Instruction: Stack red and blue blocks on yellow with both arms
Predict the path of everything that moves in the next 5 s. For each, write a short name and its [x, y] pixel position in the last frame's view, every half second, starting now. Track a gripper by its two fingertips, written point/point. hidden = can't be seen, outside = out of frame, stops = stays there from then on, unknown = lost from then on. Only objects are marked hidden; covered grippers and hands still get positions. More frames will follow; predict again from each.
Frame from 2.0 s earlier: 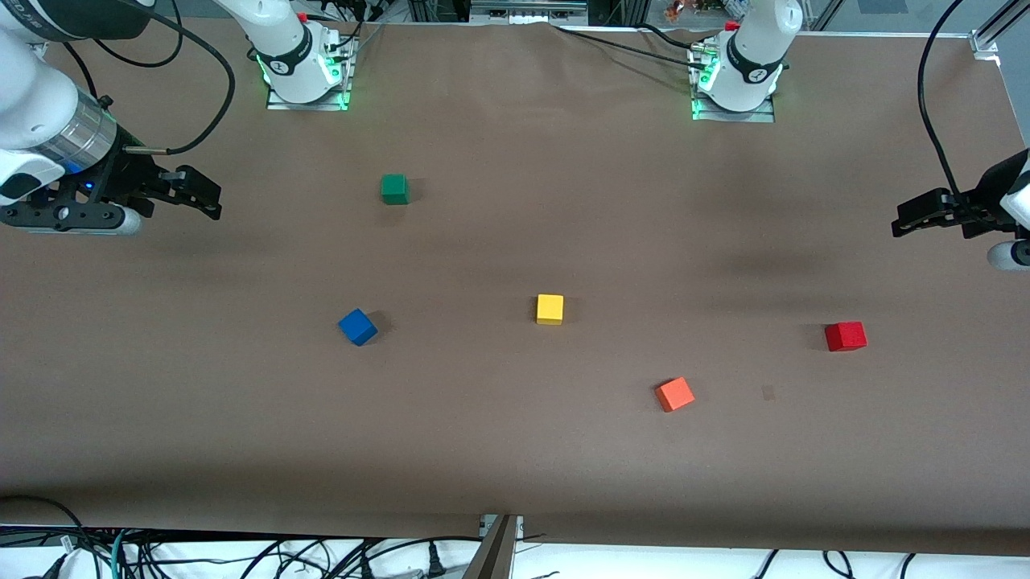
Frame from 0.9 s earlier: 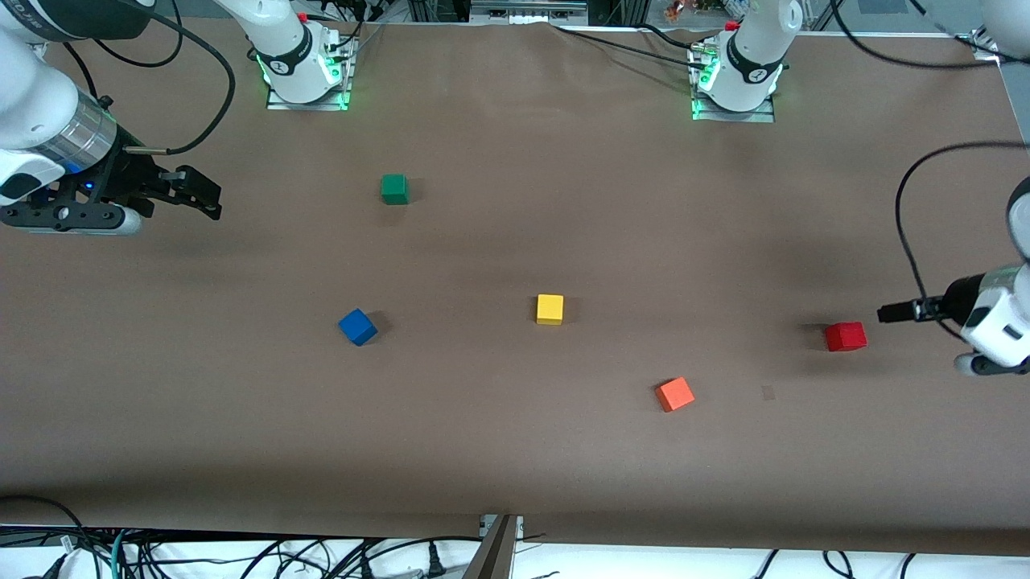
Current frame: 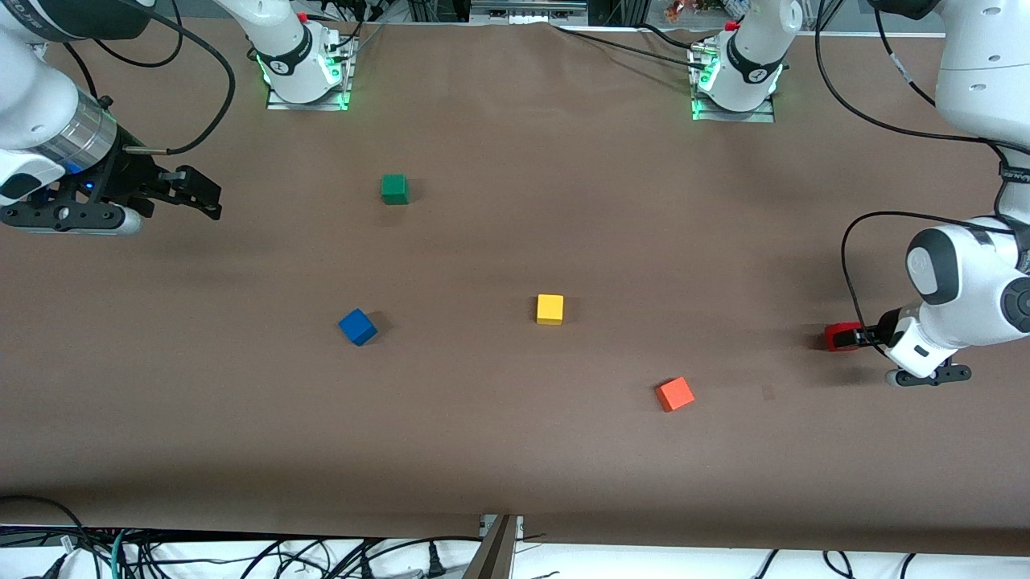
red block: [845, 336] [845, 336] [842, 347] [735, 347] hidden hidden hidden hidden hidden hidden [550, 301]
robot's left gripper: [837, 343]/[880, 339] [828, 340]/[864, 338] [830, 350]/[855, 349] [735, 358]/[763, 359] [585, 307]/[612, 307] [547, 293]/[573, 295] [536, 297]/[561, 300] [536, 302]/[563, 305] [579, 346]/[631, 344] [764, 390]/[818, 375] [933, 350]/[988, 330]
robot's right gripper: [155, 212]/[216, 215] [154, 212]/[216, 215] [154, 212]/[216, 215] [154, 212]/[216, 215] [154, 212]/[216, 215] [154, 212]/[216, 215] [154, 212]/[216, 215] [155, 213]/[216, 215] [171, 231]/[231, 233] [227, 279]/[278, 272] [282, 330]/[327, 314]

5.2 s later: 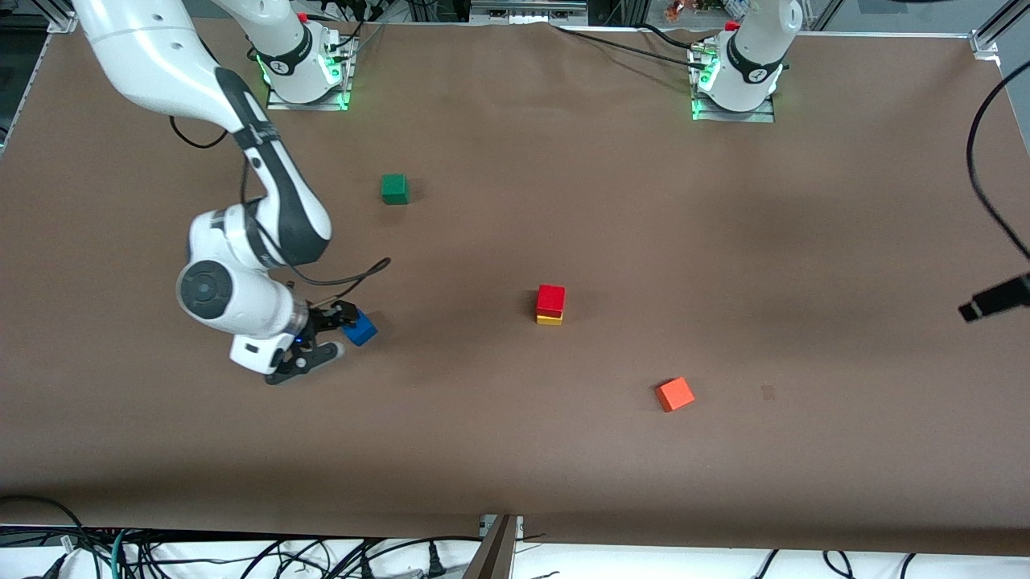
blue block: [357, 326] [357, 326] [354, 327] [390, 317] [503, 286] hidden hidden hidden hidden [552, 294] hidden
robot's left gripper: [963, 315]/[1022, 297] [930, 248]/[994, 239] [917, 248]/[979, 240] stops
robot's right gripper: [306, 342]/[348, 323] [337, 346]/[375, 326] [341, 341]/[363, 329] [362, 327]/[388, 321] [489, 286]/[516, 291] [535, 276]/[560, 283] [535, 283]/[561, 288] [538, 291]/[564, 296] [541, 294]/[567, 299] [538, 300]/[565, 305] [533, 301]/[570, 308]

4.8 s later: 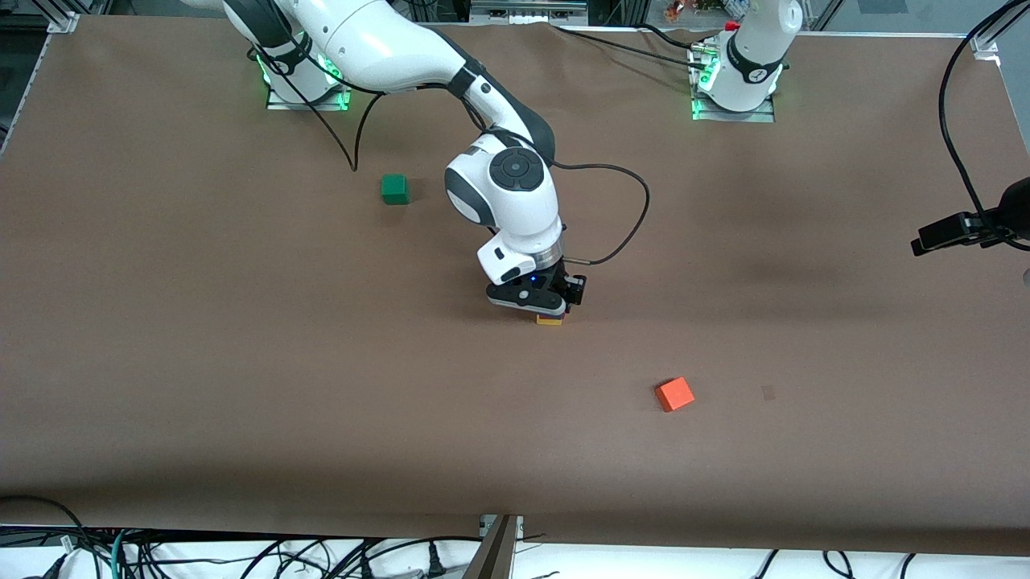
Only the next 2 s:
robot's right gripper: [535, 302]/[567, 308] [527, 292]/[572, 301] [469, 283]/[520, 297] [313, 255]/[368, 266] [170, 194]/[227, 197]

